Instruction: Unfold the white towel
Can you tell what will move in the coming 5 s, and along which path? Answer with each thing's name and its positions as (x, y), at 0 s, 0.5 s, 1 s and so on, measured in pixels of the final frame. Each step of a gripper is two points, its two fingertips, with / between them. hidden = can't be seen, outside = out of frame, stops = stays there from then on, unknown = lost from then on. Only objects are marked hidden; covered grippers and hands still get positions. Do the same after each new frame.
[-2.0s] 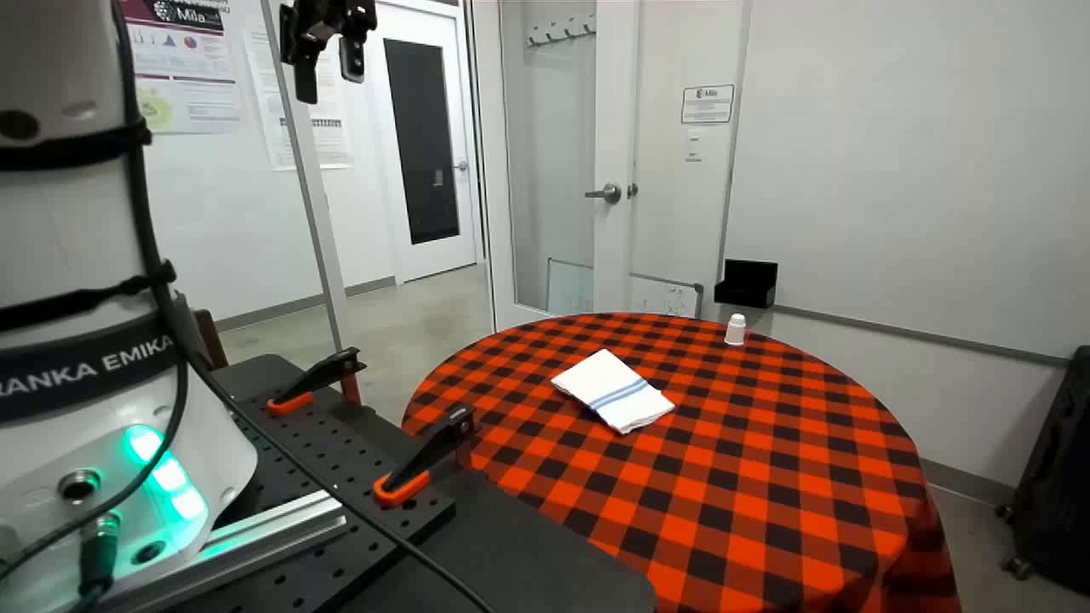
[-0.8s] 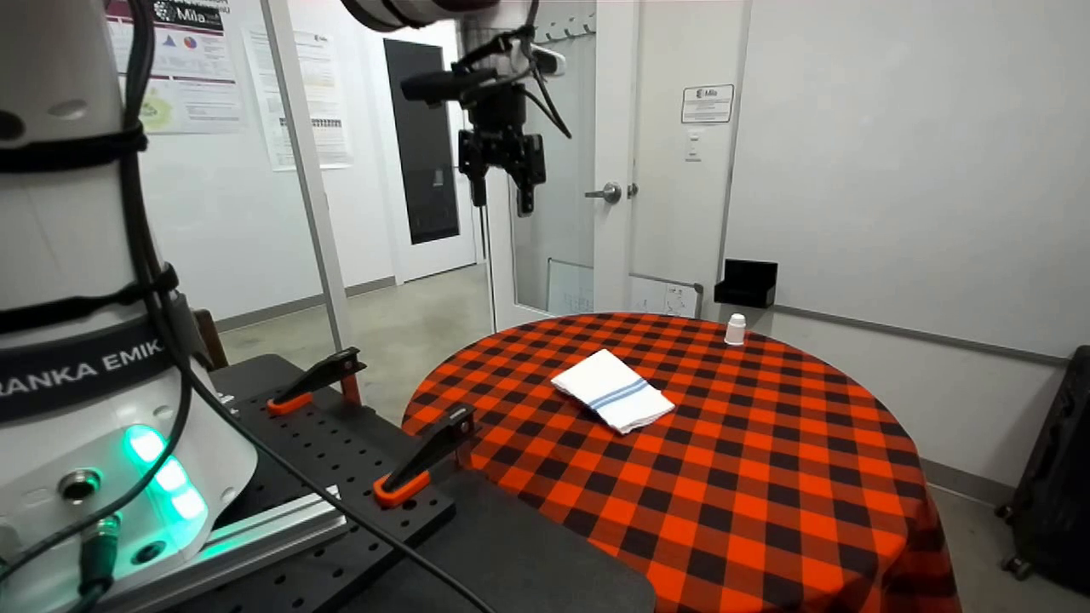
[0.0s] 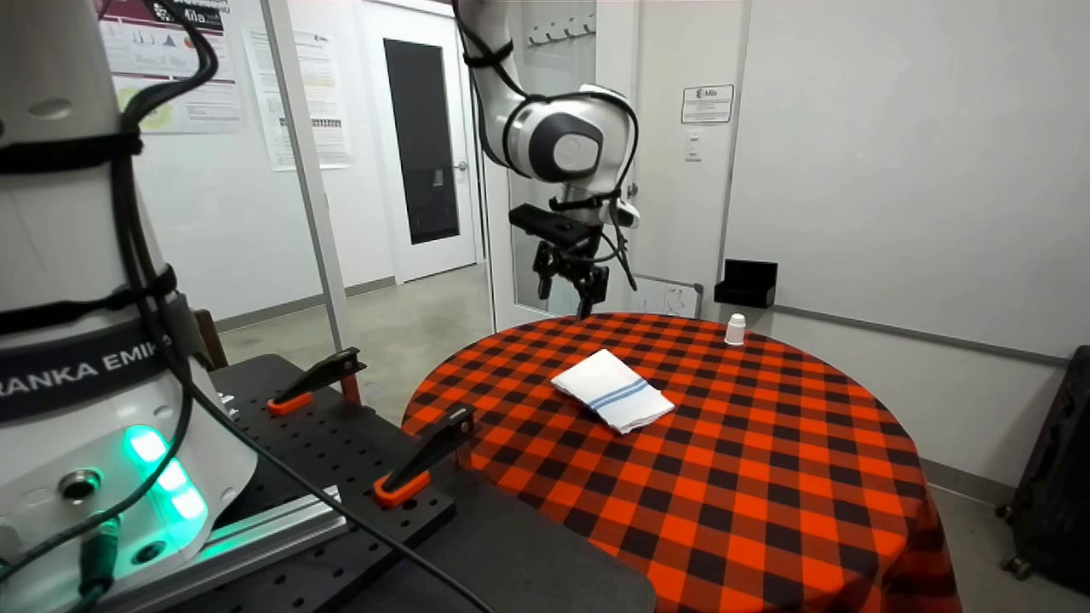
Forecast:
gripper: (581, 322)/(545, 302) (610, 393)/(578, 369) (639, 428)/(608, 399) (643, 432)/(614, 402) (633, 426)/(616, 408) (629, 417)/(623, 412) (643, 424)/(623, 402) (654, 432)/(630, 397) (647, 435)/(636, 411) (644, 426)/(640, 416) (645, 416)/(643, 412)

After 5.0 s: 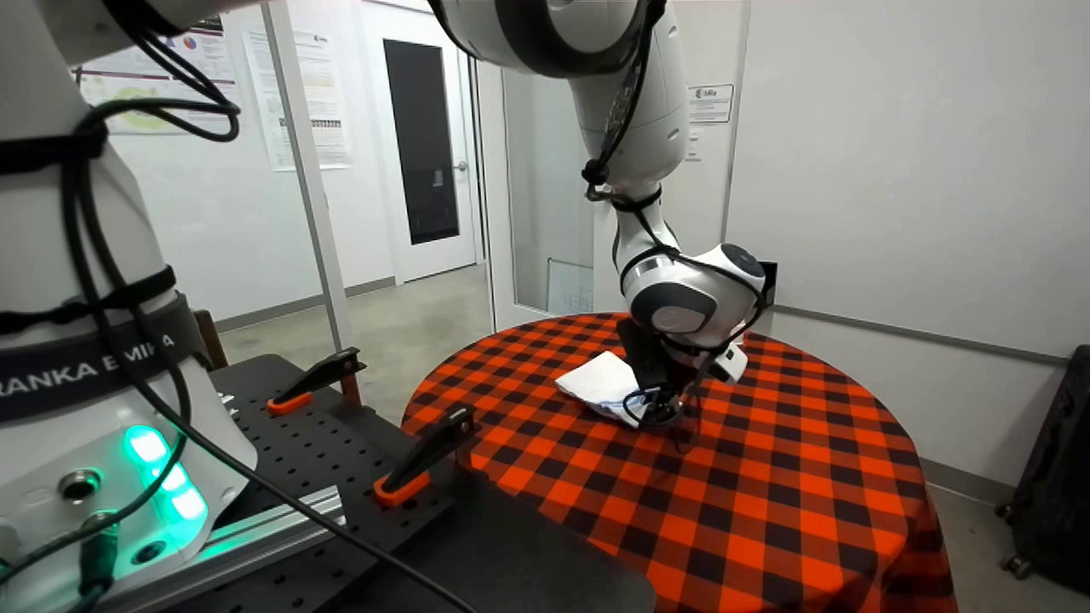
white towel with blue stripes: (615, 390) (611, 384) (610, 364) (619, 313) (640, 262) (716, 227) (794, 225) (856, 236) (772, 204) (662, 277) (603, 344)
gripper: (645, 416)/(643, 412) (652, 371)/(650, 368) (633, 312)/(630, 310) (634, 223)/(629, 222) (682, 120)/(676, 121) (776, 6)/(767, 10) outside outside outside (681, 65)/(675, 65) (595, 134)/(590, 133)

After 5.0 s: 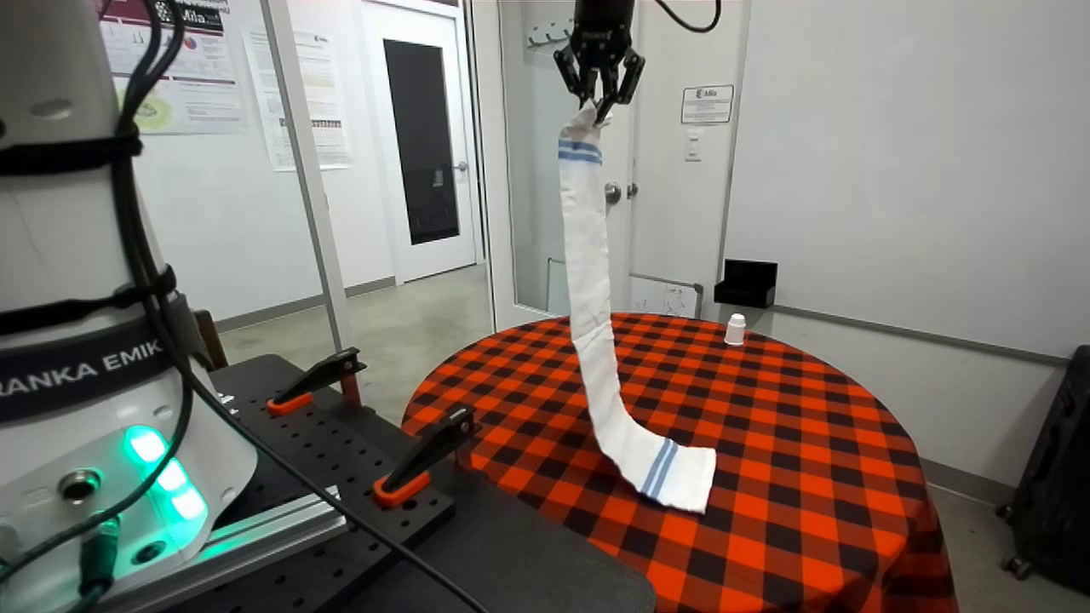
white towel with blue stripes: (603, 344) (579, 380) (562, 404) (555, 415) (551, 425) (551, 430) (553, 433) (557, 439) stops
gripper: (595, 134)/(590, 133) (561, 192)/(557, 191) (539, 233)/(535, 231) (523, 264)/(519, 261) (511, 289)/(508, 287) (474, 307)/(471, 305) (444, 318)/(441, 315) (443, 324)/(426, 309) (459, 325)/(428, 296) (506, 335)/(475, 307) (565, 357)/(530, 329)

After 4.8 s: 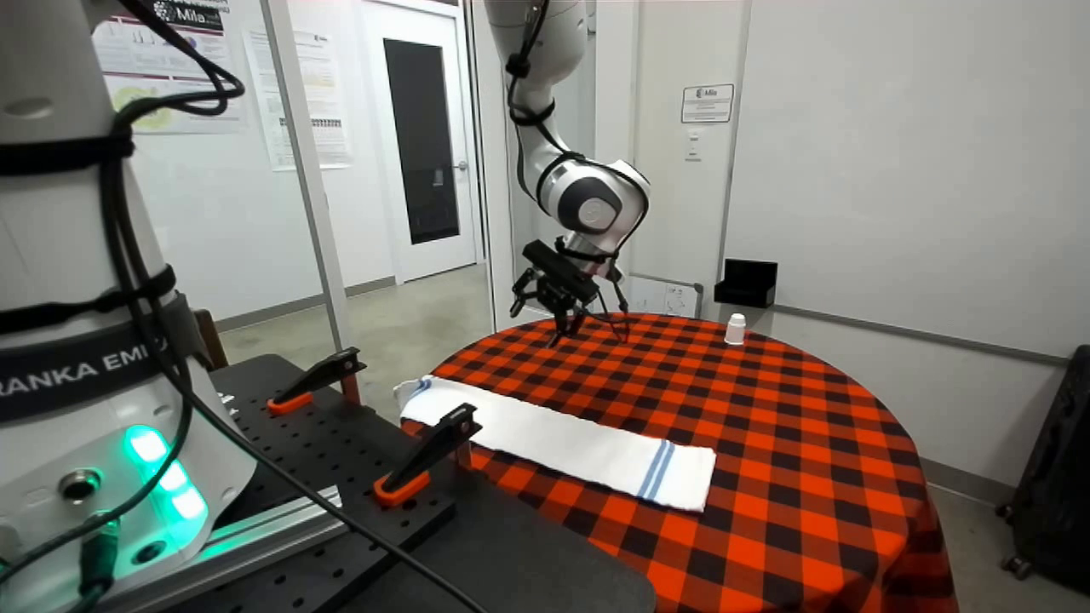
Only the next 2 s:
gripper: (546, 348)/(513, 320) (597, 367)/(558, 342) (614, 371)/(571, 350) (592, 352)/(545, 336) (588, 338)/(540, 324)

